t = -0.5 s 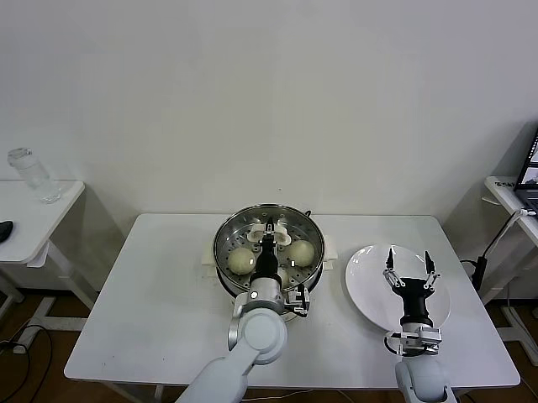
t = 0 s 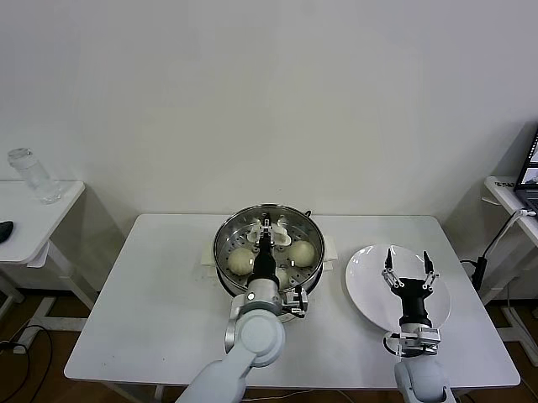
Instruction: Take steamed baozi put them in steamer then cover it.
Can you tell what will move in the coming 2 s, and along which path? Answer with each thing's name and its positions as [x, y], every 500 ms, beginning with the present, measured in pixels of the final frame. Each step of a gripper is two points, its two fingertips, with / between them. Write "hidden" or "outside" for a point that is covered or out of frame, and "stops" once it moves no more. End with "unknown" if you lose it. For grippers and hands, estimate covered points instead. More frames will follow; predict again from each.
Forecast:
robot's left gripper: [268, 214]/[269, 225] [265, 212]/[268, 235] [250, 209]/[259, 234] [178, 197]/[206, 218] [140, 237]/[176, 248]
robot's right gripper: [428, 253]/[392, 250] [424, 250]/[388, 248] [425, 250]/[389, 247] [421, 257]/[387, 253] [415, 266]/[381, 261]

